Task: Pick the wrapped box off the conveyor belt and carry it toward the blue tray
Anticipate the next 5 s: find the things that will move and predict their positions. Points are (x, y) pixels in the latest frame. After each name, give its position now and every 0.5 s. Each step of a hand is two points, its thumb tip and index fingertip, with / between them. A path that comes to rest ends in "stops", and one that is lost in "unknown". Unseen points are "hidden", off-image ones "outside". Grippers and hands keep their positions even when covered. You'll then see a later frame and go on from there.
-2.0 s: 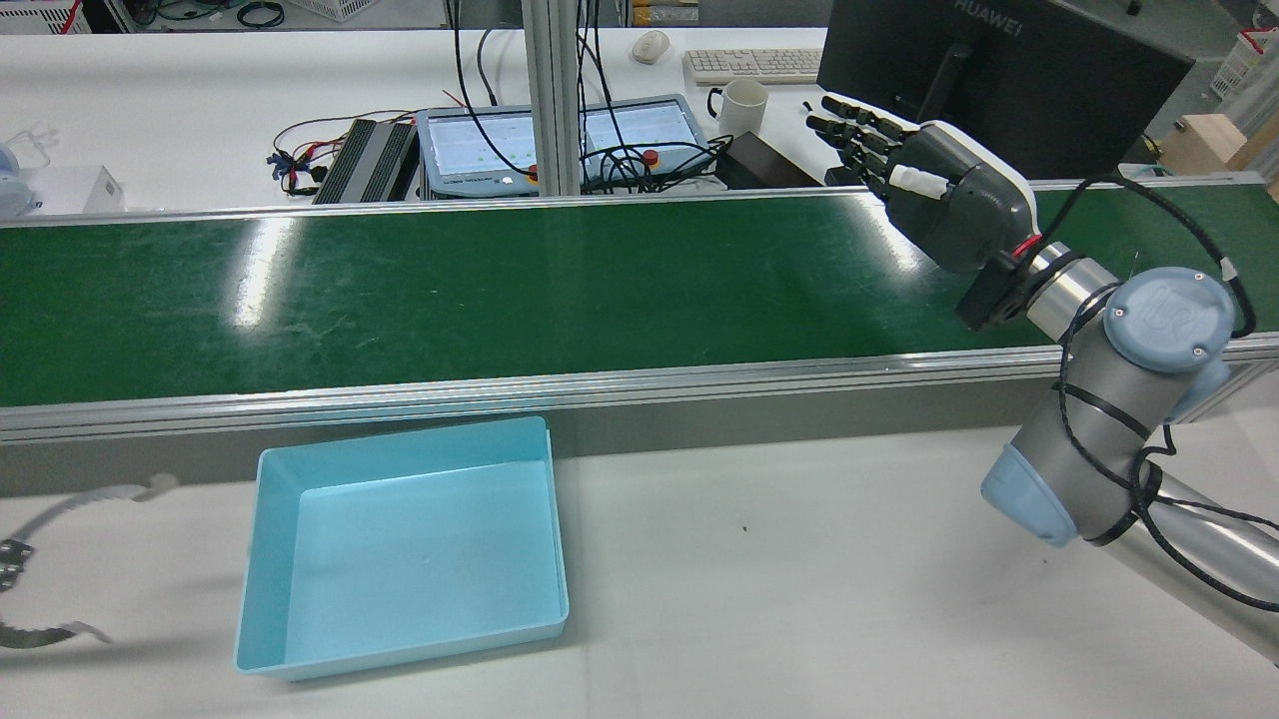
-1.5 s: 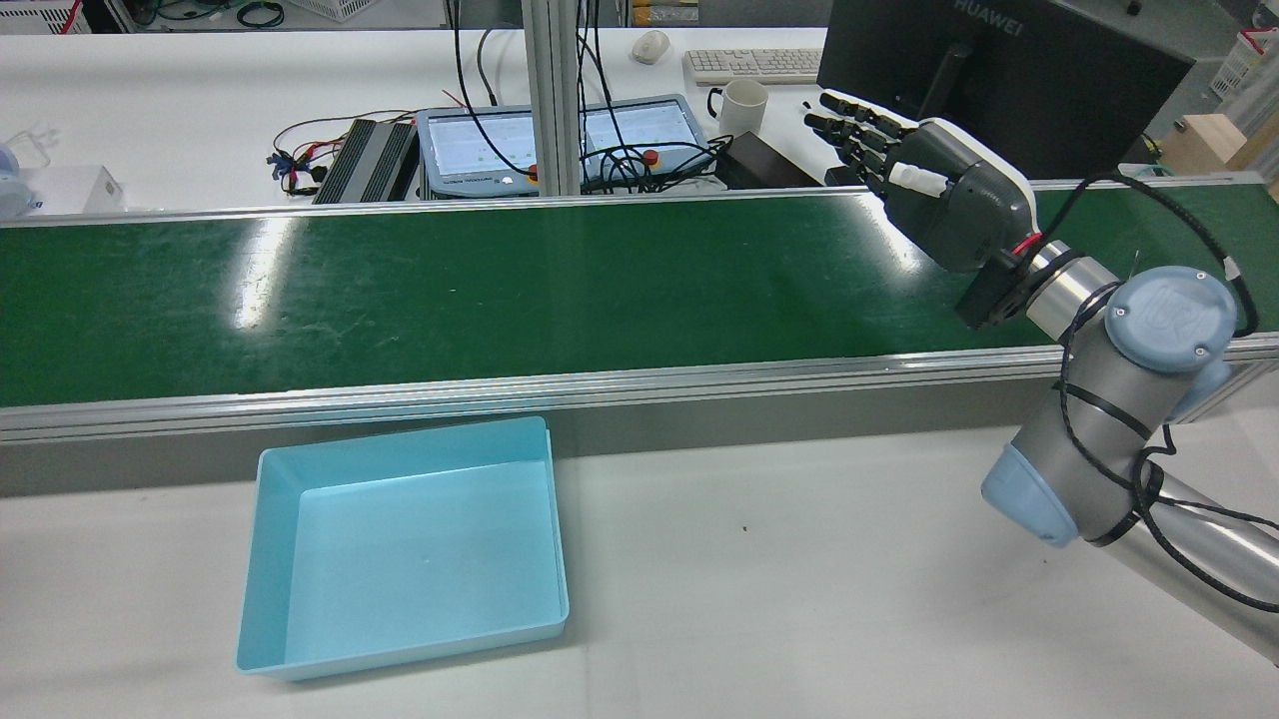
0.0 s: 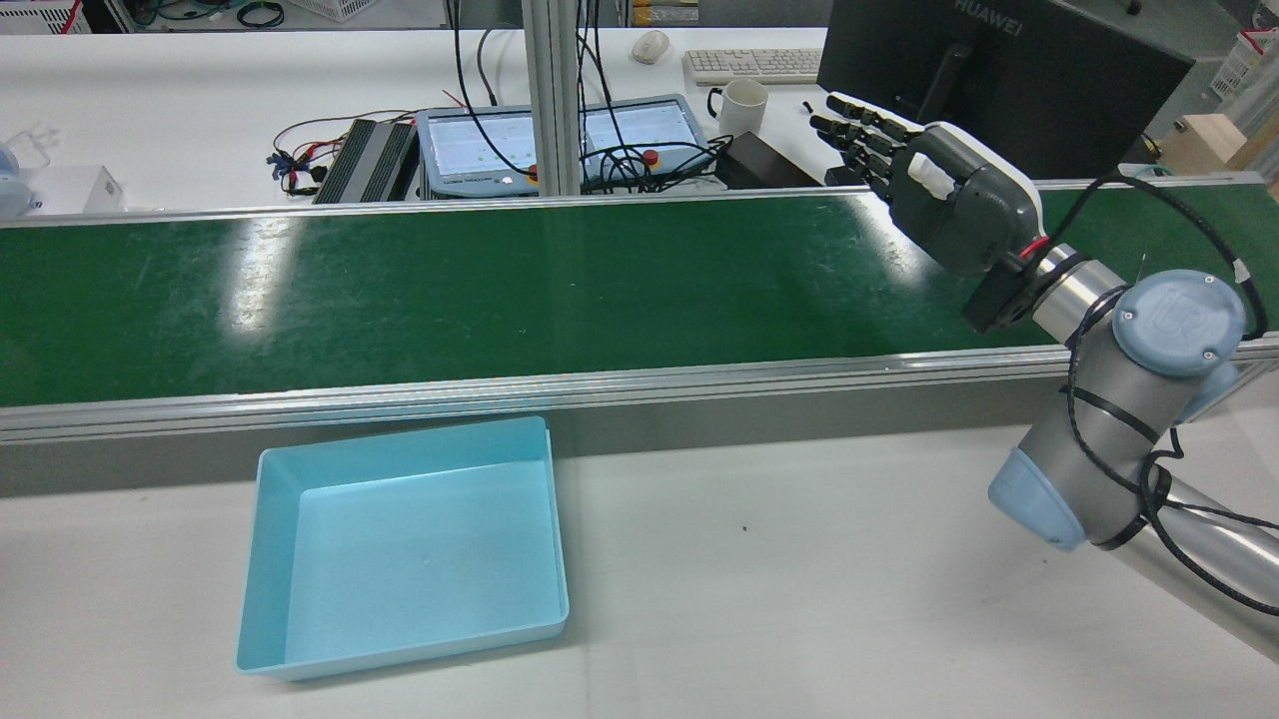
plastic-wrapped white box: hidden hidden (0, 256) (0, 254) (6, 251) (25, 249) (54, 247) (91, 244) (118, 241) (145, 239) (197, 238)
five-fingered robot hand: (913, 162)/(829, 100) (919, 166)/(831, 102) (904, 177)/(828, 104) (898, 176)/(827, 100) (900, 178)/(828, 101) (907, 178)/(829, 100) (910, 175)/(831, 97) (918, 176)/(836, 94) (916, 182)/(838, 91) (895, 189)/(838, 90) (866, 196)/(839, 92)

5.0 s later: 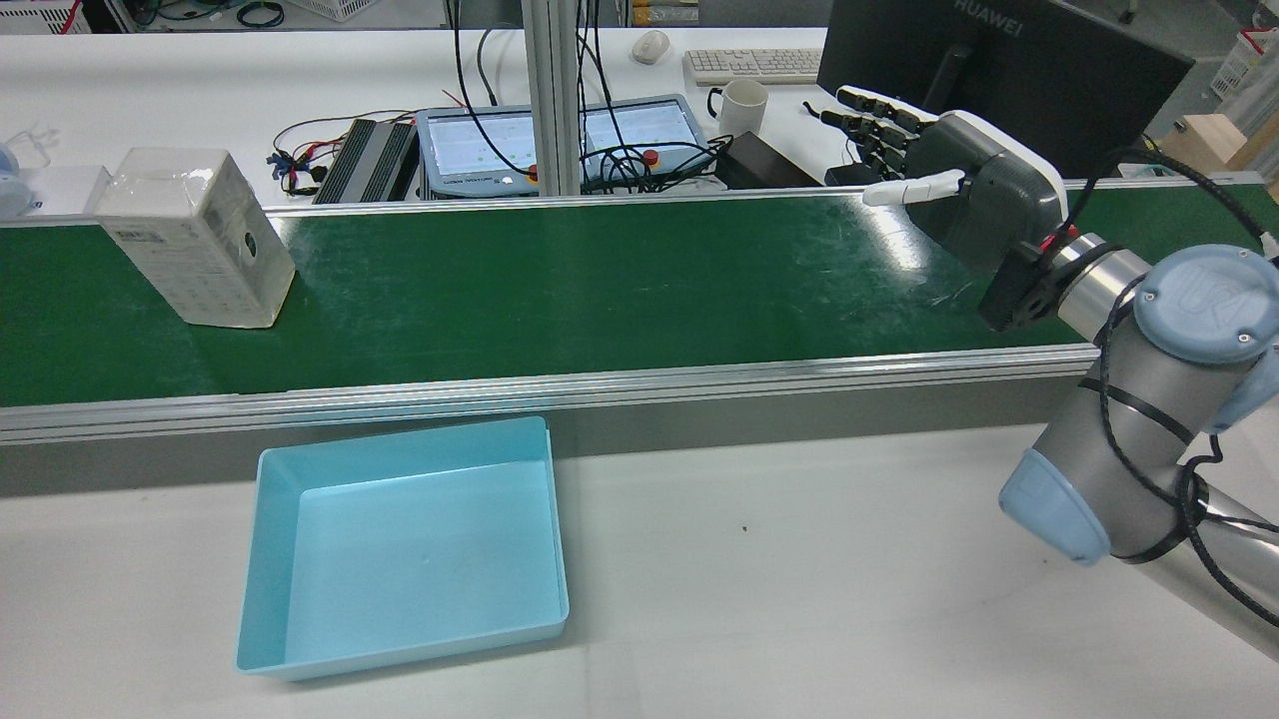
plastic-wrapped white box: (198, 238) (230, 235) (278, 234) (312, 232) (360, 230) (392, 229) (422, 228) (480, 226) (519, 224) (550, 222) (581, 221)
light blue plastic tray: hidden hidden hidden hidden (258, 717) (331, 717) (376, 717) stops
five-fingered robot hand: (865, 196)/(839, 92) (870, 195)/(839, 92) (875, 192)/(839, 90) (885, 184)/(843, 88) (876, 182)/(835, 89) (811, 195)/(781, 97) (723, 213)/(709, 107) (687, 222)/(675, 108) (679, 230)/(669, 115) (660, 237)/(654, 120) (639, 244)/(638, 125)

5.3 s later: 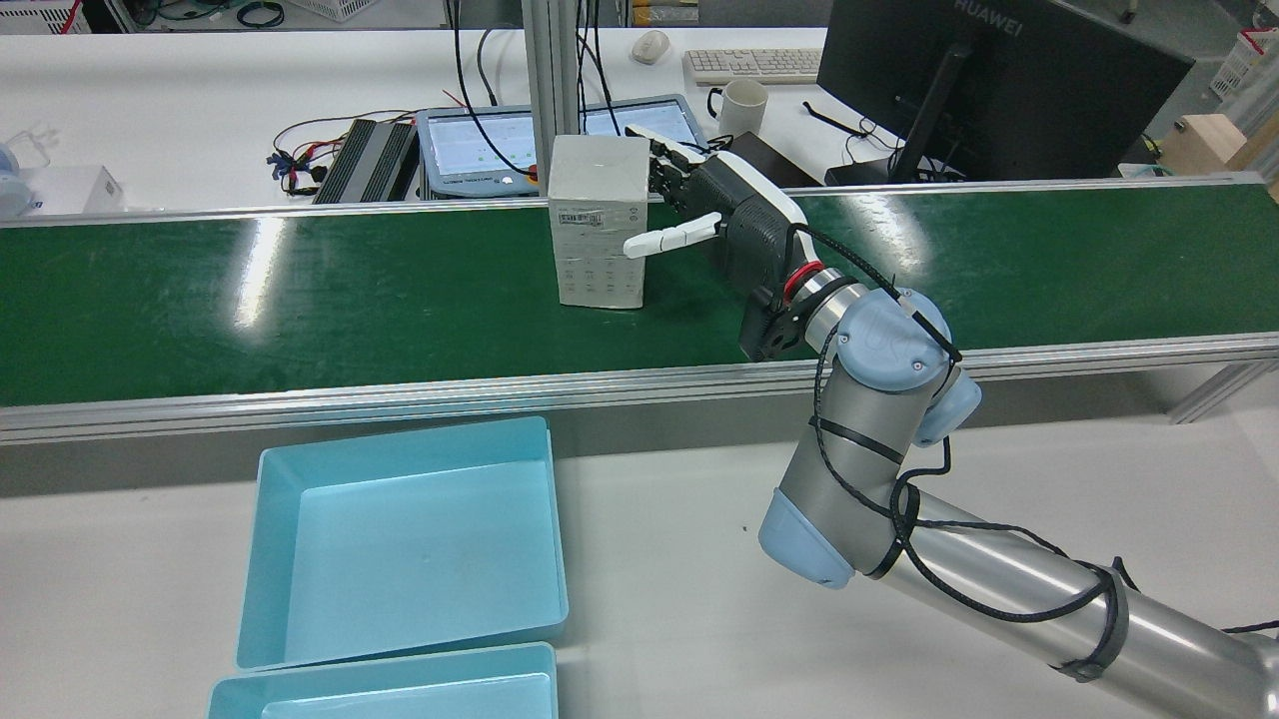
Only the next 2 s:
plastic-wrapped white box: (600, 220) (583, 234) (566, 248) (543, 273) (478, 371)
five-fingered robot hand: (626, 248)/(627, 128) (600, 252)/(610, 142) (575, 256)/(593, 156) (545, 274)/(567, 176) (483, 381)/(491, 237)

